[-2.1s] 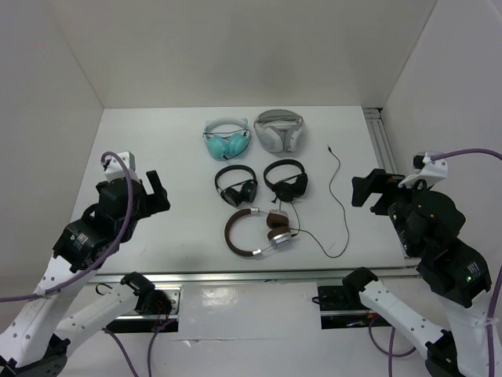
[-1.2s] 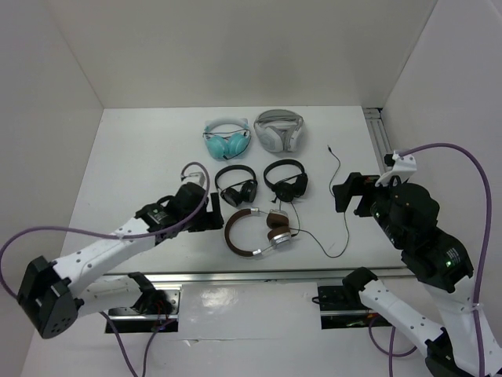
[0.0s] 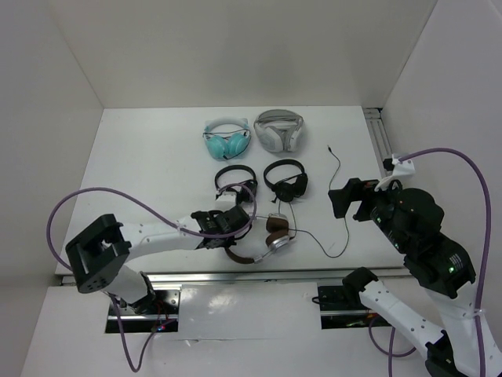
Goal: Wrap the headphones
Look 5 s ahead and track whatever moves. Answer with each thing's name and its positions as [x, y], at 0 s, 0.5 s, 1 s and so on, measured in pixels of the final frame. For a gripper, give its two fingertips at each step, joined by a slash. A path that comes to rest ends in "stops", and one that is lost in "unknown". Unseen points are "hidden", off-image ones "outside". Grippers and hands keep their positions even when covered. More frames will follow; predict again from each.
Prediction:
brown and silver wired headphones: [258, 238] [244, 214] [204, 154] [201, 148] [203, 154] [203, 159] [203, 162] [203, 167] [213, 187] [229, 211] [243, 234]
robot's left gripper: [226, 238]/[226, 238] [203, 207]/[204, 207] [155, 157]/[156, 157] [155, 150]/[155, 150] [156, 155]/[157, 155] [157, 159]/[158, 159] [152, 158]/[153, 158] [163, 167]/[163, 167] [178, 180]/[179, 180] [192, 189]/[192, 189] [219, 206]/[219, 207]
robot's right gripper: [330, 190]/[360, 187] [307, 189]/[330, 172] [268, 194]/[284, 178] [248, 190]/[263, 174] [245, 182]/[254, 175] [243, 178]/[249, 173] [250, 175]/[250, 175] [280, 171]/[280, 171] [274, 177]/[274, 177] [265, 188]/[265, 188] [262, 190]/[262, 190]

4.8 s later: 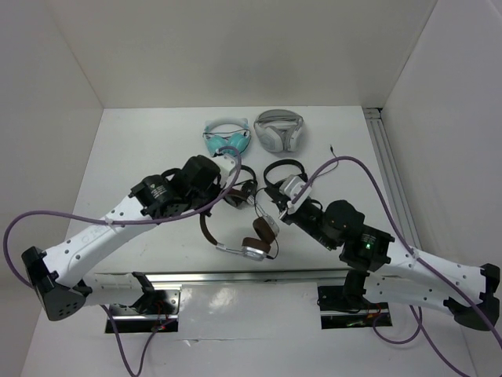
brown and silver wired headphones: [240, 225] [248, 246] [245, 255] [237, 248] [237, 240] [234, 224] [224, 189] [220, 153] [212, 128] [203, 121] [202, 128]
robot's left gripper: [212, 201]/[212, 201] [226, 216]/[227, 216] [226, 221]/[226, 221] [217, 212]/[217, 213] [212, 205]/[212, 205] [203, 194]/[204, 194] [183, 170]/[183, 170] [180, 149]/[180, 149] [160, 130]/[160, 130] [159, 118]/[159, 118] [164, 134]/[165, 134]
robot's right gripper: [265, 188]/[265, 188] [258, 192]/[258, 192] [253, 197]/[253, 197] [238, 199]/[238, 199] [228, 197]/[229, 194] [224, 197]/[225, 194] [224, 200]/[224, 199] [226, 211]/[226, 211] [227, 227]/[227, 227] [228, 237]/[228, 237] [227, 231]/[227, 231]

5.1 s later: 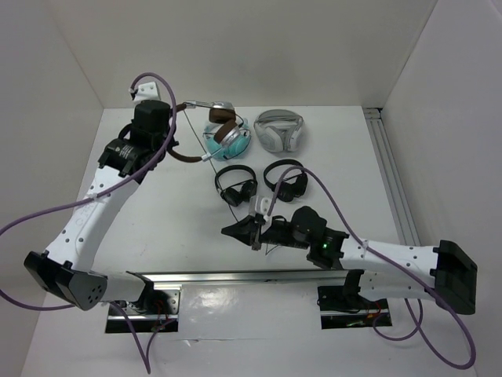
brown and silver wired headphones: [203, 131] [193, 135] [191, 137] [211, 153] [214, 186] [211, 182] [195, 148] [208, 166] [221, 191] [229, 219] [236, 234]
robot's left gripper: [163, 135]/[164, 134] [154, 141]/[154, 141] [153, 143]/[154, 143] [176, 151]/[177, 151] [180, 177]/[180, 177] [174, 177]/[174, 177] [159, 154]/[159, 154] [173, 162]/[173, 162] [182, 189]/[182, 190] [195, 208]/[196, 208] [203, 220]/[203, 220]
robot's right gripper: [221, 231]/[221, 231] [207, 246]/[207, 246] [200, 252]/[200, 252] [202, 212]/[202, 212] [223, 193]/[223, 193] [215, 204]/[215, 204] [203, 229]/[203, 229] [209, 218]/[209, 218] [229, 190]/[229, 190] [238, 180]/[238, 180] [251, 165]/[251, 165]

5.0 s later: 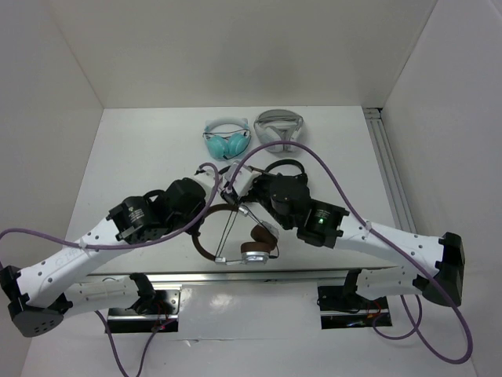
brown and silver wired headphones: [236, 234] [234, 236] [230, 226] [226, 203] [221, 187] [218, 196] [221, 202] [227, 179] [235, 156] [217, 141] [209, 142]
robot's left gripper: [203, 220]/[203, 220] [202, 214]/[202, 214] [197, 199]/[197, 200] [188, 183]/[188, 183] [179, 173]/[180, 173] [176, 181]/[177, 181] [180, 186]/[180, 186] [182, 167]/[182, 167] [192, 149]/[193, 149] [175, 142]/[176, 142] [167, 147]/[167, 147]
robot's right gripper: [249, 166]/[249, 166] [253, 159]/[253, 159] [239, 167]/[239, 167] [224, 182]/[224, 182] [225, 186]/[225, 186] [251, 160]/[251, 160] [265, 153]/[265, 153] [241, 185]/[241, 185] [229, 218]/[229, 218] [224, 230]/[224, 229] [214, 235]/[214, 235]

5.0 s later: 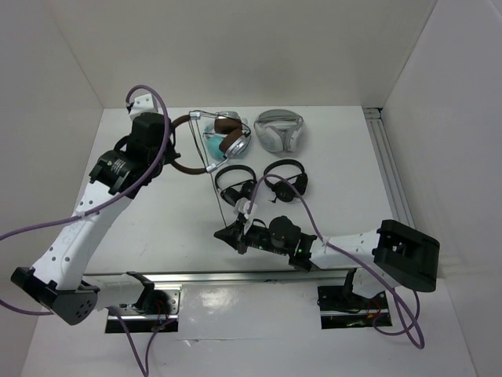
brown and silver wired headphones: [209, 142] [209, 147] [218, 161] [240, 198] [239, 222] [236, 246] [235, 262] [233, 264] [230, 262] [227, 262] [226, 260]
robot's left gripper: [167, 146]/[168, 146] [167, 150]/[167, 150] [186, 157]/[186, 157] [212, 183]/[213, 183] [213, 218]/[214, 218] [217, 225]/[217, 226] [216, 232]/[216, 233] [213, 236]/[213, 236] [208, 234]/[208, 235] [206, 231]/[206, 231] [204, 229]/[204, 229]
robot's right gripper: [214, 234]/[214, 234] [211, 245]/[211, 245] [211, 235]/[211, 235] [223, 232]/[223, 232] [229, 236]/[229, 236] [236, 234]/[236, 234] [243, 228]/[245, 226] [245, 227]/[247, 222] [249, 220]/[253, 214] [251, 219]/[257, 208] [253, 216]/[262, 202]

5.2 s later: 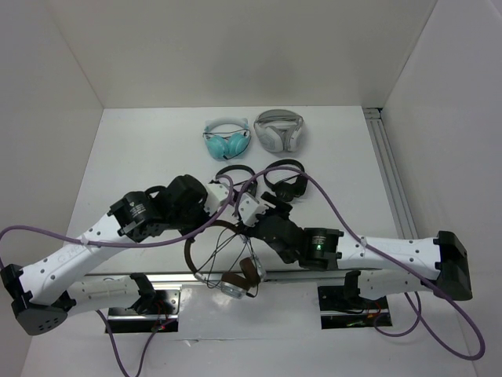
brown and silver wired headphones: [225, 259] [223, 229] [213, 194] [179, 147] [165, 150] [158, 147] [166, 142] stops
robot's left gripper: [203, 228]/[204, 229] [203, 221]/[203, 221] [183, 188]/[184, 188] [144, 151]/[145, 151] [139, 163]/[139, 163] [133, 163]/[133, 162] [142, 161]/[147, 158] [138, 157]/[158, 144] [137, 124]/[162, 113] [137, 189]/[163, 185] [137, 200]/[164, 194]
robot's right gripper: [254, 214]/[269, 195] [264, 201]/[290, 183] [273, 186]/[306, 175] [257, 198]/[286, 184] [256, 201]/[284, 187] [254, 203]/[282, 189] [254, 201]/[282, 186] [254, 201]/[282, 186] [263, 188]/[295, 177] [315, 191]/[345, 182] [326, 197]/[356, 190]

